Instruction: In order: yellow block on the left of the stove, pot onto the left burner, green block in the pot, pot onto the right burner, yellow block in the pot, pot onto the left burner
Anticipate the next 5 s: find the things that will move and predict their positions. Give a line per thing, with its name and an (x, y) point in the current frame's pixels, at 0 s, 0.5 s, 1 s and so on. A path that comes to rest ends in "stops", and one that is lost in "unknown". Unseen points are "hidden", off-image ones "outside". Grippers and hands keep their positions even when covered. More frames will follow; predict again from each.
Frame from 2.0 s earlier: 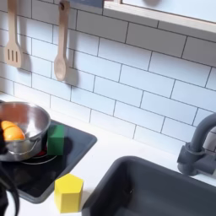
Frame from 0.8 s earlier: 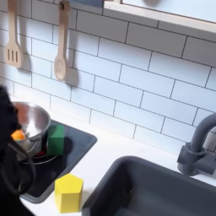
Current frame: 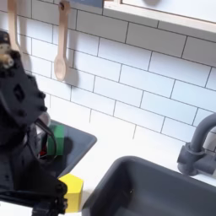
gripper: outside (27, 209) (54, 197) (79, 185) (79, 176) (76, 178) (75, 176) (67, 173) (65, 185) (66, 187) (68, 187)

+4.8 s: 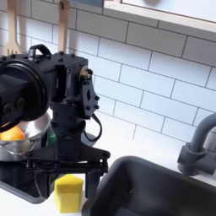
yellow pentagonal block: (69, 193) (69, 193) (69, 193) (69, 193) (69, 193) (68, 193) (67, 192) (69, 195) (71, 187) (72, 176) (73, 165)
gripper: (67, 187) (68, 186) (66, 187) (66, 189) (66, 192) (67, 193) (66, 193) (68, 194) (71, 190) (67, 181) (71, 168)

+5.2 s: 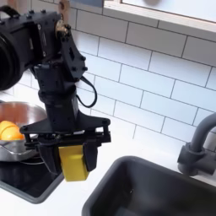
yellow pentagonal block: (74, 161) (72, 149) (64, 137) (52, 126) (37, 123) (31, 120) (25, 116) (15, 109) (7, 104) (2, 105) (1, 106)
gripper: (72, 162) (71, 147) (63, 134) (50, 122) (35, 120) (28, 116) (22, 114) (12, 105) (3, 101) outside outside

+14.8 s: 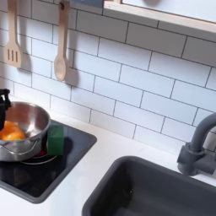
steel pot: (19, 131) (19, 131) (19, 131) (19, 132) (20, 133) (19, 131) (16, 128) (10, 125) (6, 123) (4, 122) (3, 122)
orange toy food: (11, 132) (11, 132) (11, 132) (12, 133) (12, 134) (14, 132) (10, 129) (4, 126) (1, 125) stops

